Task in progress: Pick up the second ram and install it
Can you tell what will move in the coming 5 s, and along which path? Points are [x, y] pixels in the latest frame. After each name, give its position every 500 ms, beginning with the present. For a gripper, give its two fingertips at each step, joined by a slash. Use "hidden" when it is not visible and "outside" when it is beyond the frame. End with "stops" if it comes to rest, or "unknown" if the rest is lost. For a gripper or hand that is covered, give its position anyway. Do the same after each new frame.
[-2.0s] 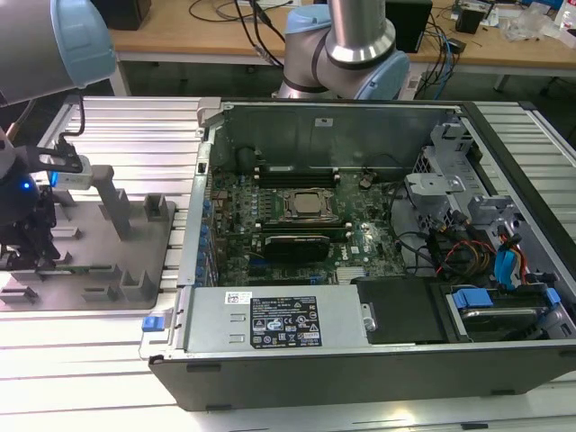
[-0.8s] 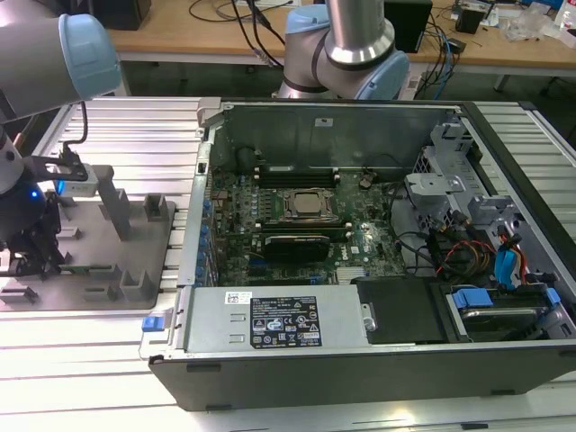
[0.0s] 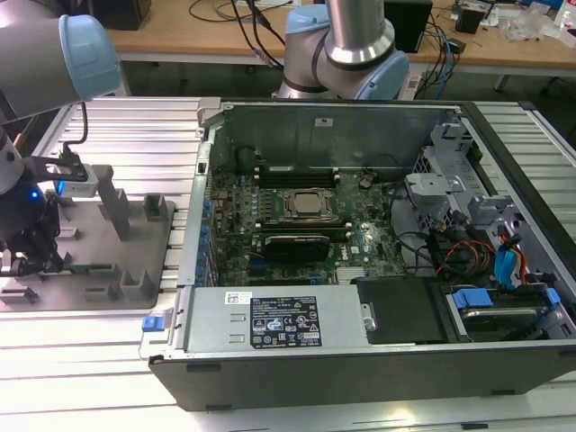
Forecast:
green RAM stick: [63, 271] [61, 269] [58, 266] [54, 261] [50, 254] [45, 247] [40, 238] [34, 229] [27, 220] [22, 213] [17, 206]
gripper: [45, 282]/[45, 282] [45, 282]/[45, 282] [42, 279]/[42, 279] [37, 273]/[37, 273] [32, 266]/[32, 266] [30, 260]/[30, 260] [23, 251]/[23, 251] [17, 243]/[17, 243] [8, 231]/[8, 231] [2, 223]/[2, 223] outside

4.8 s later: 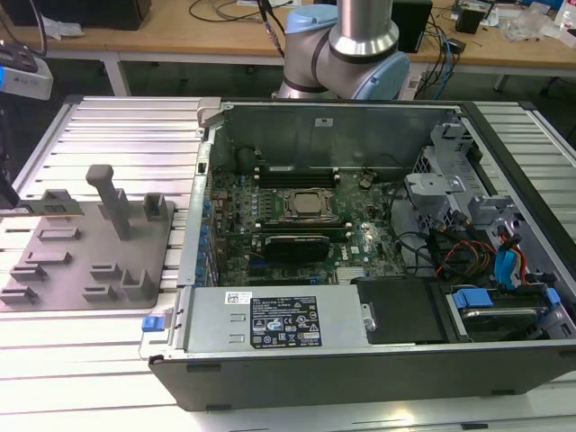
green RAM stick: [19, 209] [13, 202] [8, 195] [3, 186] [0, 174] [0, 165] [0, 155] [0, 152] [0, 150] [0, 147] [4, 146]

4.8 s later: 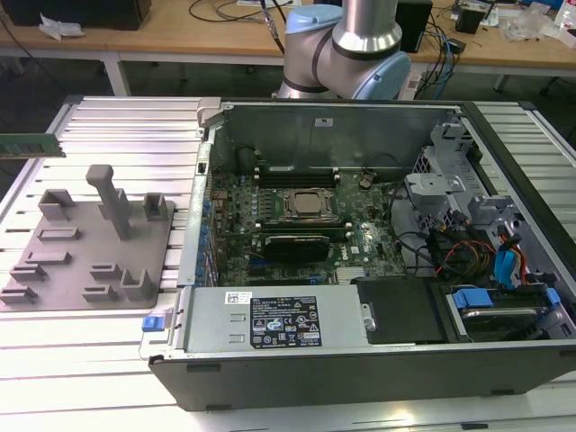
green RAM stick: [0, 146] [10, 146] [23, 146] [45, 146] [67, 146] [90, 146] [112, 146] [136, 147] [159, 147] [180, 148] [199, 149]
gripper: outside outside [3, 159]/[3, 159] [30, 159]/[30, 159] [56, 159]/[56, 159] [75, 159]/[75, 159] [99, 160]/[99, 160] [121, 160]/[121, 160] [139, 160]/[139, 160] [161, 161]/[161, 161] [184, 161]/[184, 161]

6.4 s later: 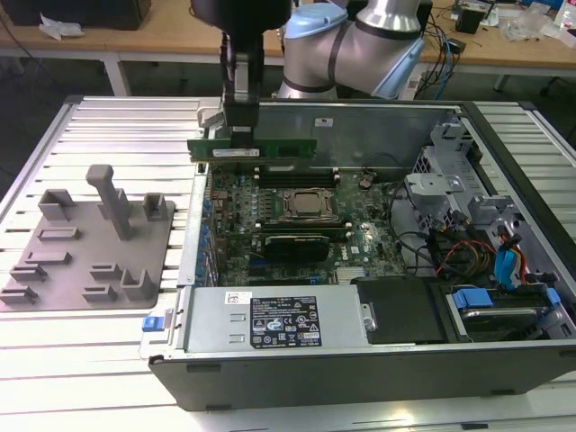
green RAM stick: [252, 150] [268, 151] [281, 152] [297, 157] [306, 160] [305, 162] [305, 164] [304, 166] [304, 169] stops
gripper: [239, 163]/[239, 163] [254, 164]/[254, 164] [269, 165]/[269, 165] [283, 168]/[283, 168] [292, 172]/[292, 172] [291, 176]/[291, 176] [291, 177]/[291, 177] [290, 177]/[290, 177] [290, 180]/[290, 180] stops

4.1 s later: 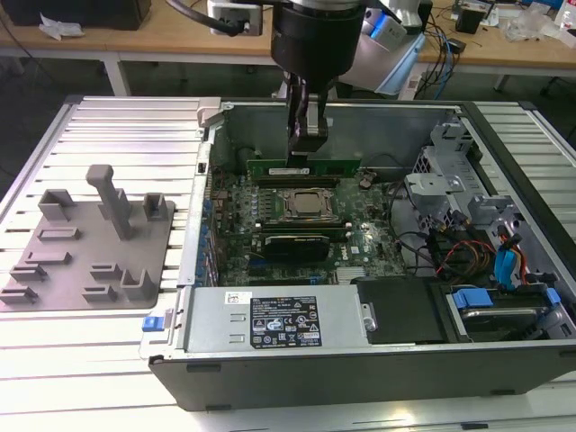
green RAM stick: [303, 169] [303, 170] [303, 173] [304, 178] [304, 183] [307, 187] [309, 191] [309, 195] stops
gripper: [290, 181]/[290, 181] [289, 181]/[289, 181] [289, 183]/[289, 183] [289, 188]/[289, 188] [291, 193]/[291, 193] [294, 198]/[294, 198] [296, 203]/[296, 203] [297, 207]/[297, 207] stops

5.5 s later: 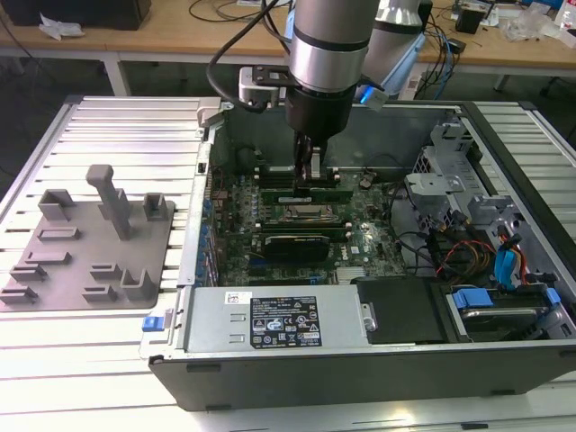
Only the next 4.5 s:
green RAM stick: [307, 197] [307, 197] [307, 199] [307, 202] [307, 204] [306, 206] [306, 209] stops
gripper: [294, 208]/[294, 208] [294, 208]/[294, 208] [294, 209]/[294, 209] [293, 212]/[293, 212] [293, 213]/[293, 213] [293, 215]/[293, 215] [292, 219]/[292, 219] stops

